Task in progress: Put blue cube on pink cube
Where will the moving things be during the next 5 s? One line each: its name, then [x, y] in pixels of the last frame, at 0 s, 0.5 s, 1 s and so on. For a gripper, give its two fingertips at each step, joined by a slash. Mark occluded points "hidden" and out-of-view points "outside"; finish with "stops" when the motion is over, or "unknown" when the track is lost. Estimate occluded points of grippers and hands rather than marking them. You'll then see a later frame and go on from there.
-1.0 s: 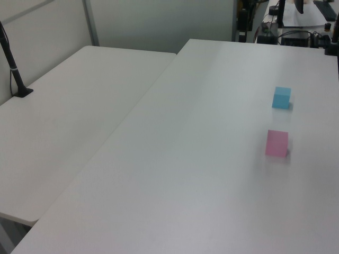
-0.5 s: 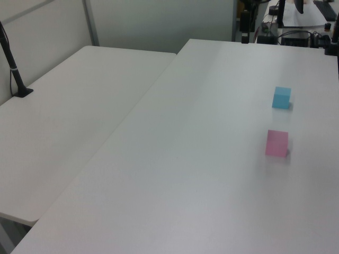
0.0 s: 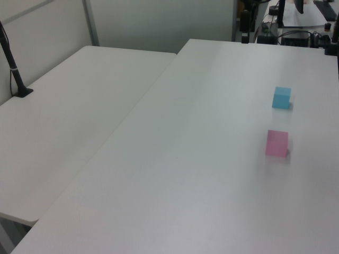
blue cube: [282, 98] [282, 98] [282, 98] [282, 98] [282, 98] [282, 98] [282, 98] [282, 96] [284, 73] [280, 54] [267, 48]
gripper: [251, 33]/[245, 44] [268, 26]/[263, 36] [304, 27]/[302, 37] [312, 16]/[310, 25] [293, 55]/[291, 66] [287, 83]/[286, 94] [284, 92]/[283, 103] [283, 97]/[282, 104] [285, 84]/[284, 91] [283, 43]/[283, 50] [269, 49]/[267, 56]

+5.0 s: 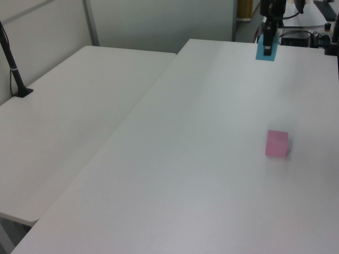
blue cube: [267, 48] [264, 63] [285, 83] [281, 112] [278, 125] stops
gripper: [269, 49]/[267, 56] [265, 63]/[263, 70] [286, 82]/[286, 91] [284, 118]/[284, 128] [280, 124]/[280, 133] [279, 127]/[278, 137] [279, 127]/[278, 137] [282, 118]/[281, 133] [281, 83]/[279, 97] [283, 42]/[280, 53] [258, 33]/[252, 44]

